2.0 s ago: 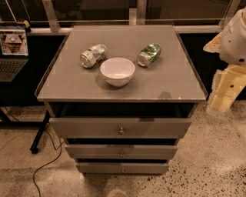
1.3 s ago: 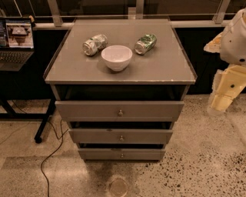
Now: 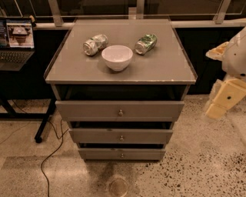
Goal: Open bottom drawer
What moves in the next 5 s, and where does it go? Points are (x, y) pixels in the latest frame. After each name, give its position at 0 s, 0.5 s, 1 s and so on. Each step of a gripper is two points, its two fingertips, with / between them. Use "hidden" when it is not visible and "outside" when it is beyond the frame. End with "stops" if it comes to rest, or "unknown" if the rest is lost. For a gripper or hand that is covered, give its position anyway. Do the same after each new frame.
robot gripper with yellow fingers: (206, 55)/(206, 120) (198, 73)/(195, 134) (190, 86)/(182, 143) (182, 96)/(168, 151) (174, 106)/(153, 159) (168, 118)/(144, 167) (160, 126)/(136, 171) (156, 129)/(133, 172) (151, 131)/(129, 173) (148, 133)/(126, 172) (144, 131)/(126, 169)

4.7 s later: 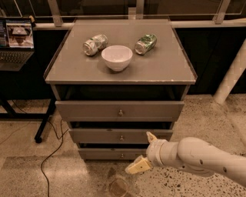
robot gripper with yellow fingers: (147, 132)/(126, 171) (142, 130)/(126, 169) (140, 130)/(127, 168) (138, 134)/(127, 166) (132, 140)/(126, 157) (130, 146)/(129, 150) (130, 148)/(130, 150) (130, 150)/(130, 153) (131, 152)/(130, 155) (132, 153)/(131, 156) (132, 154)/(131, 156)

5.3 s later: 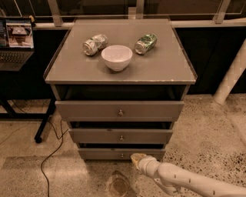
robot gripper with yellow fingers: (132, 154)/(131, 156) (135, 151)/(133, 153) (137, 149)/(135, 151) (138, 149)/(137, 150) (140, 149)/(138, 150) (140, 146)/(139, 147) (143, 143)/(141, 144) stops

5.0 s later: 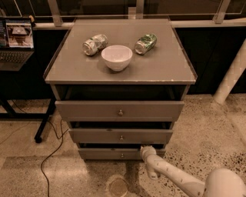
gray wooden drawer with round knob: (122, 153) (122, 153) (122, 153) (122, 154) (122, 154) (122, 154) (122, 154) (122, 155) (121, 156) (121, 160) (121, 160)
robot gripper with yellow fingers: (143, 145)/(141, 146) (142, 146)/(140, 147) (143, 146)/(141, 147) (144, 146)/(142, 148) (145, 147)/(143, 148) (144, 148)/(142, 149) (144, 149)/(142, 150) (144, 151)/(142, 152) (146, 153)/(144, 154) (148, 157)/(146, 158) (146, 157)/(145, 158)

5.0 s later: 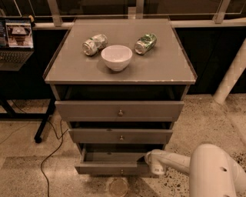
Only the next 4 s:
gray wooden drawer with round knob: (121, 160) (121, 162) (121, 163) (121, 164) (121, 165) (121, 168) stops
robot gripper with yellow fingers: (146, 157)/(145, 158) (148, 161)/(146, 162) (150, 163)/(148, 164) (150, 165)/(148, 166) (151, 167)/(149, 169) (155, 172)/(153, 173) (157, 173)/(155, 175) stops

